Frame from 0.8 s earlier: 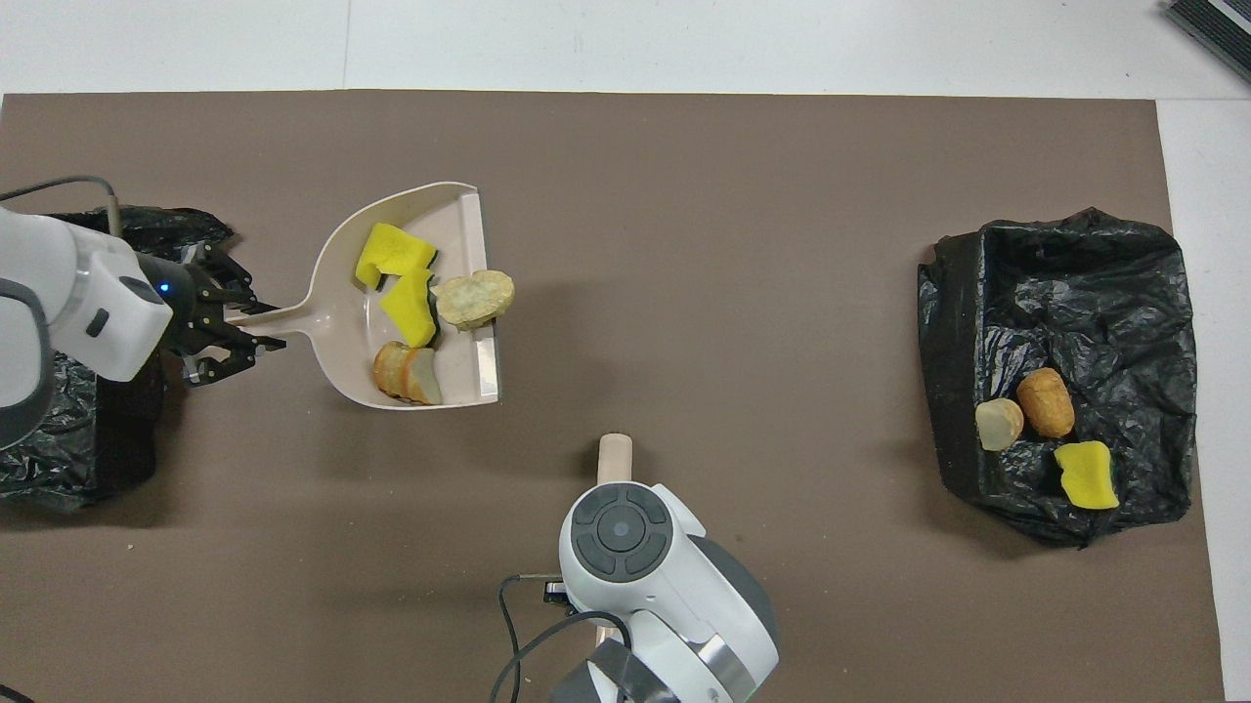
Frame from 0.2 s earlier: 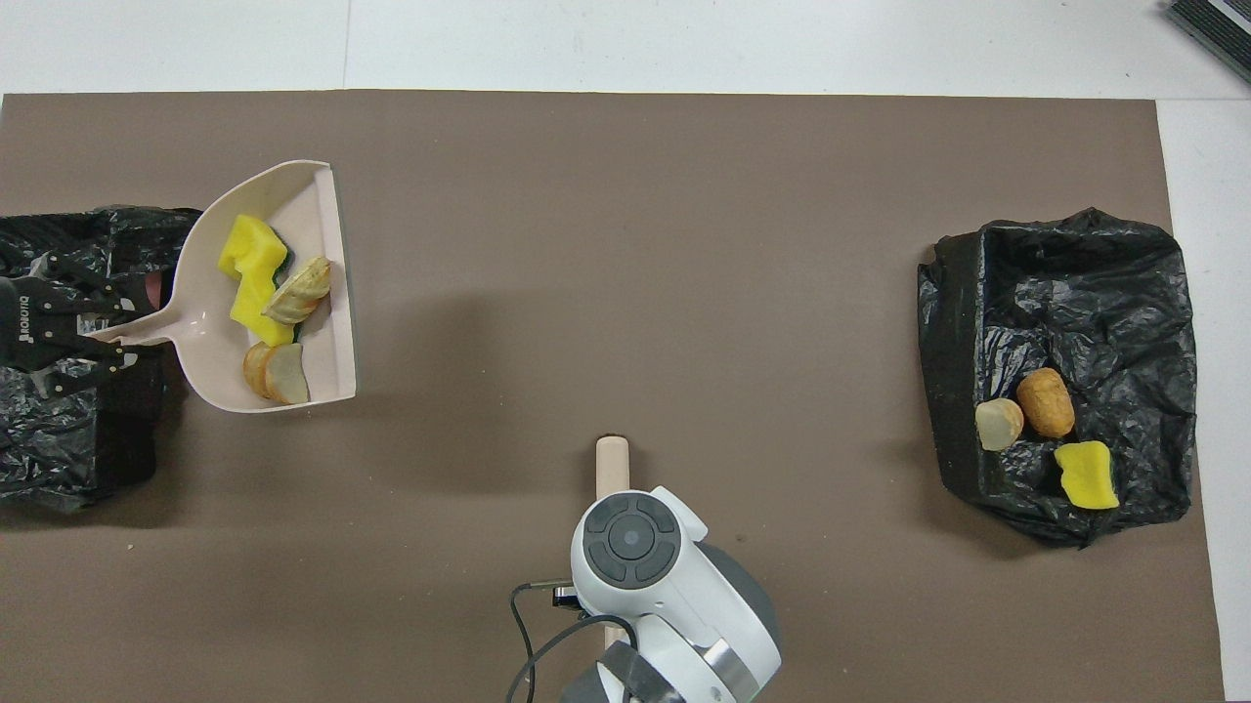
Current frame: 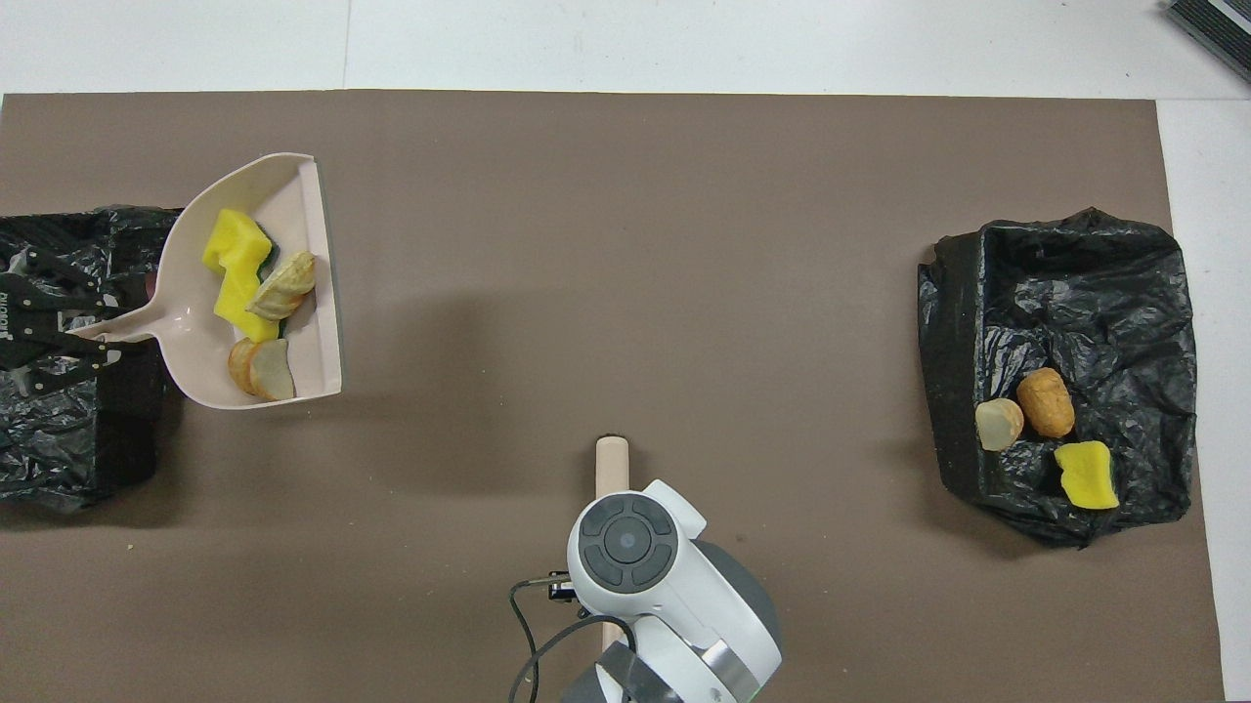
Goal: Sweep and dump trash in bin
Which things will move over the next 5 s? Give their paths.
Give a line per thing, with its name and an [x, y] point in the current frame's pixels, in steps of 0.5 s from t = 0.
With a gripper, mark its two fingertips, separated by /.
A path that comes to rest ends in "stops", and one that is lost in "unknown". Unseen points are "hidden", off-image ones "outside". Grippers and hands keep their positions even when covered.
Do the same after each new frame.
beige dustpan: [217, 285] [138, 281] [28, 328] [2, 362] hidden hidden hidden [18, 309] [151, 282] [313, 296] [465, 293]
yellow sponge piece: [235, 240] [153, 234] [35, 281] hidden hidden hidden hidden hidden hidden hidden hidden
yellow sponge piece: [244, 303] [163, 297] [35, 342] hidden [0, 381] [4, 364] [8, 346] hidden [8, 346] hidden [8, 346]
pale ridged pastry: [281, 287] [212, 281] [90, 333] [17, 364] [1, 422] [12, 418] [25, 400] [25, 400] [25, 400] hidden hidden
cut bread piece: [260, 367] [179, 359] [45, 408] hidden [72, 389] [72, 389] [72, 389] [72, 389] [72, 389] hidden hidden
robot's left gripper: [139, 345]/[137, 317] [32, 332]/[29, 303] outside outside outside outside outside outside [49, 385]/[19, 367] [281, 392]/[248, 386] [457, 380]/[427, 377]
robot's right gripper: [641, 590]/[593, 592] [725, 478]/[646, 473] [921, 360]/[833, 351] [1098, 330]/[996, 324] [1226, 357]/[1111, 352] [1217, 357]/[1104, 352] [1212, 357]/[1099, 353] stops

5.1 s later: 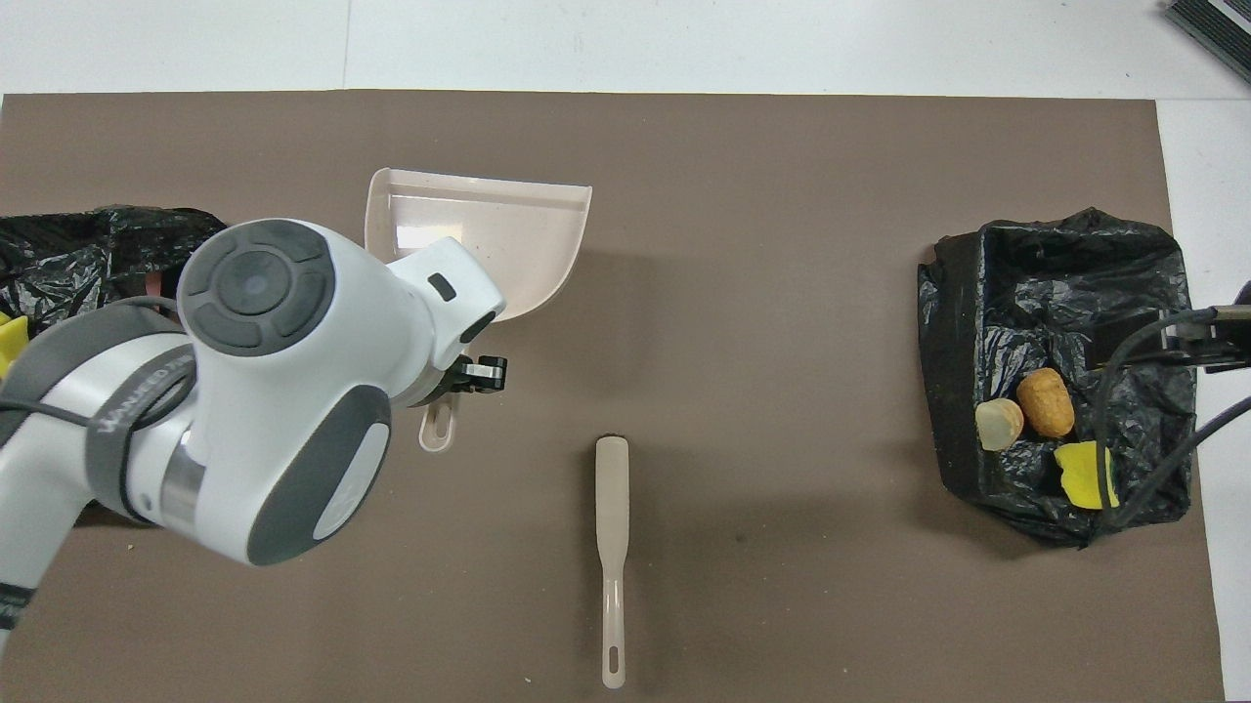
beige dustpan: [475, 293] [550, 279] [588, 289] [590, 279] stops
robot's left gripper: [467, 380]/[437, 377] [564, 349]/[538, 350] [606, 358]/[582, 360] [623, 335]/[579, 341] [594, 320]/[518, 325] [440, 288]/[357, 290] [233, 284]/[144, 278] [132, 288]/[41, 282] [135, 300]/[31, 290] [124, 368]/[14, 354] [126, 370]/[17, 355]

